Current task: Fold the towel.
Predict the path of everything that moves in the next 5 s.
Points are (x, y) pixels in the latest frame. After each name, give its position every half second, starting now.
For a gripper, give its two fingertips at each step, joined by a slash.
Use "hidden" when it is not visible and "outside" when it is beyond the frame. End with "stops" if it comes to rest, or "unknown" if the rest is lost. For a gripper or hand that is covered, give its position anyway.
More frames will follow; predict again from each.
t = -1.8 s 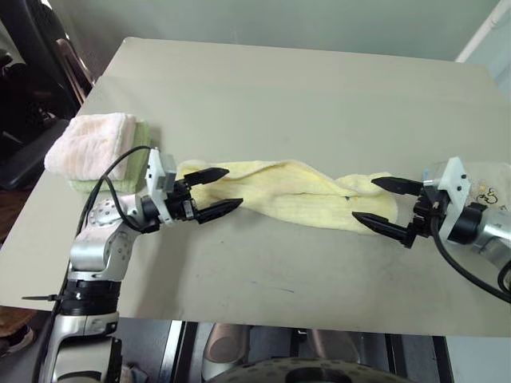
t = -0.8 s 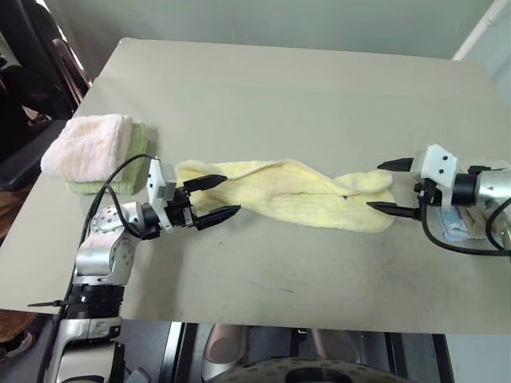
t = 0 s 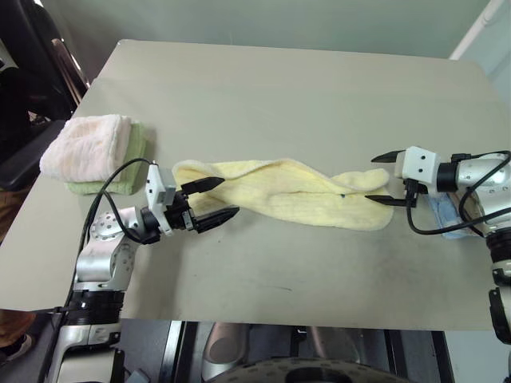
yellow towel: (283, 192) (283, 192) (286, 190) (301, 180) (310, 168) (311, 160) (312, 159) (307, 166) (303, 172) (302, 175) (303, 177)
left gripper: (224, 180)/(240, 208) (226, 177)/(241, 207) (213, 157)/(232, 187) (196, 145)/(216, 175) (195, 147)/(212, 178) (202, 149)/(216, 181) (205, 149)/(218, 182) (214, 134)/(228, 163) (215, 133)/(228, 159) (211, 148)/(220, 172) (215, 158)/(221, 179)
right gripper: (370, 160)/(364, 196) (368, 173)/(365, 187) (373, 162)/(372, 168) (392, 122)/(389, 130) (405, 90)/(402, 99) (411, 69)/(408, 80) (413, 66)/(411, 77) (406, 83)/(405, 95) (401, 99)/(400, 110) (400, 106)/(399, 117) (401, 111)/(401, 122)

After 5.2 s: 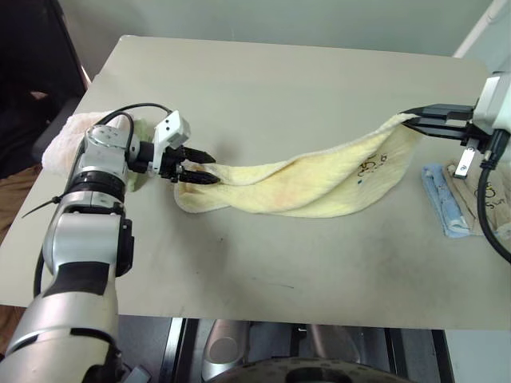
yellow towel: (303, 177) (303, 177) (305, 150) (295, 121) (293, 129) (292, 144) (290, 167) (288, 190) (280, 200) (284, 196) (287, 192)
left gripper: (216, 161)/(220, 180) (212, 170)/(213, 172) (197, 123)/(199, 125) (170, 65)/(172, 68) (180, 104)/(181, 106) (183, 141)/(184, 143) (173, 158)/(174, 161) (163, 176)/(163, 179) (161, 178)/(162, 180) (173, 170)/(174, 172) (185, 162)/(186, 164)
right gripper: (402, 113)/(401, 123) (402, 113)/(402, 123) (421, 75)/(418, 85) (419, 75)/(414, 82) (418, 109)/(414, 115) (419, 153)/(417, 160) (415, 186)/(411, 192) (411, 219)/(406, 225) (404, 216)/(399, 222) (397, 200)/(392, 204) (390, 183)/(386, 187)

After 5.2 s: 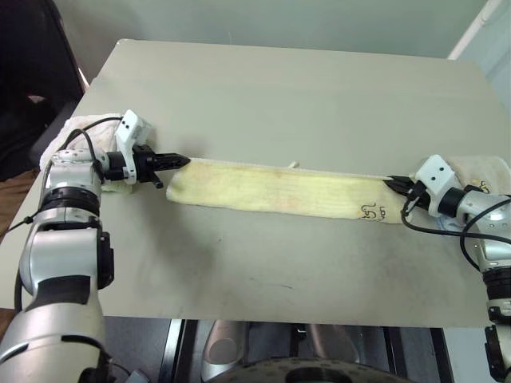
yellow towel: (288, 191) (289, 190) (291, 192) (293, 193) (292, 193) (291, 193) (292, 193) (295, 194) (315, 197) (335, 200) (316, 199)
left gripper: (189, 159)/(191, 161) (182, 149)/(194, 160) (199, 137)/(213, 158) (242, 152)/(252, 180) (275, 177)/(283, 209) (283, 186)/(290, 219) (283, 188)/(290, 221) (282, 189)/(288, 221) (283, 188)/(289, 220) stops
right gripper: (387, 176)/(383, 180) (398, 158)/(380, 175) (399, 178)/(384, 181) (404, 208)/(399, 193) (407, 224)/(407, 204) (397, 229)/(398, 205) (395, 227)/(394, 200) (397, 226)/(396, 209) (422, 224)/(420, 214) (433, 213)/(430, 205) (378, 207)/(374, 203)

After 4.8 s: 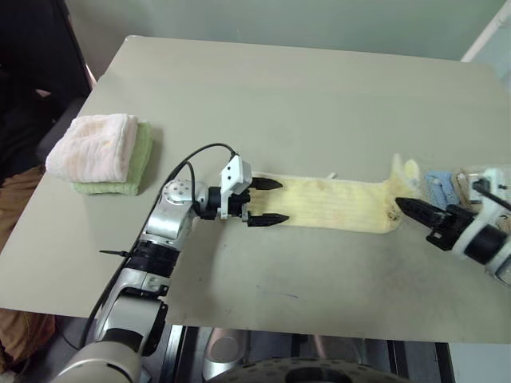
yellow towel: (323, 200) (304, 198) (299, 198) (299, 198) (299, 197) (298, 197) (299, 199) (298, 199) (296, 199) (291, 198) (292, 198)
left gripper: (283, 185)/(290, 217) (283, 184)/(290, 216) (280, 169)/(289, 199) (278, 144)/(290, 174) (337, 156)/(339, 158) (341, 195)/(343, 197) (325, 203)/(327, 205) (288, 194)/(293, 199) (241, 181)/(251, 191) (197, 175)/(210, 180) (204, 191)/(216, 182)
right gripper: (398, 204)/(395, 199) (347, 212)/(343, 210) (342, 204)/(330, 209) (356, 187)/(331, 201) (373, 164)/(370, 167) (353, 162)/(350, 164) (339, 182)/(337, 184) (340, 182)/(333, 191) (340, 181)/(328, 201) (335, 179)/(319, 205) (338, 172)/(320, 194)

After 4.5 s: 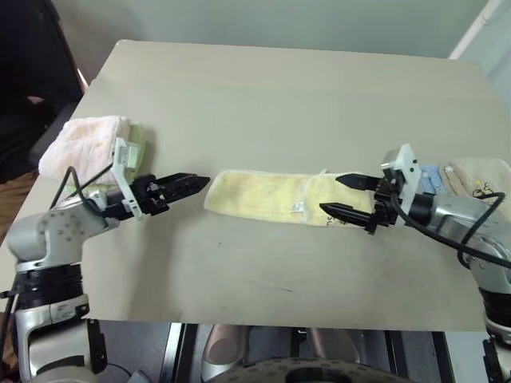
yellow towel: (291, 198) (292, 198) (293, 198) (290, 199) (290, 197) (290, 196) (294, 197) (306, 194) (318, 191) (327, 195) (333, 195)
left gripper: (197, 175)/(210, 180) (204, 191)/(216, 182) (210, 207)/(222, 184) (205, 211)/(211, 190) (218, 213)/(224, 190) (217, 206)/(225, 183) (225, 194)/(230, 187) (263, 184)/(267, 179) (302, 174)/(305, 171) (336, 195)/(339, 195) (358, 194)/(362, 194)
right gripper: (335, 179)/(319, 205) (338, 172)/(320, 194) (341, 165)/(321, 183) (339, 167)/(319, 184) (339, 168)/(318, 184) (340, 168)/(319, 183) (344, 164)/(323, 179) (363, 161)/(340, 175) (383, 158)/(357, 171) (407, 158)/(377, 170) (417, 160)/(384, 171)

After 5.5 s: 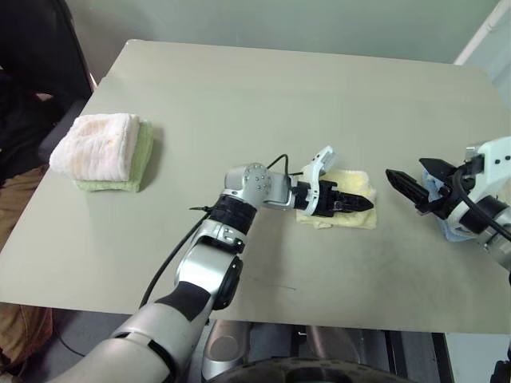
yellow towel: (336, 197) (339, 197) (339, 197) (339, 197) (339, 199) (340, 201) (339, 201) (335, 199) (328, 199) (334, 194) (361, 168)
left gripper: (370, 205)/(374, 205) (372, 183)/(383, 181) (315, 154)/(320, 160) (328, 179)/(330, 181) (327, 182)/(330, 188) (325, 178)/(329, 188) (305, 173)/(315, 201) (292, 180)/(306, 211) (292, 183)/(307, 214) (295, 181)/(309, 211) (298, 177)/(312, 207)
right gripper: (419, 160)/(386, 170) (420, 153)/(386, 164) (376, 157)/(373, 160) (351, 164)/(349, 166) (358, 172)/(349, 176) (370, 176)/(355, 183) (386, 180)/(370, 187) (375, 196)/(366, 195) (353, 208)/(343, 207) (351, 204)/(345, 203) (374, 173)/(369, 171)

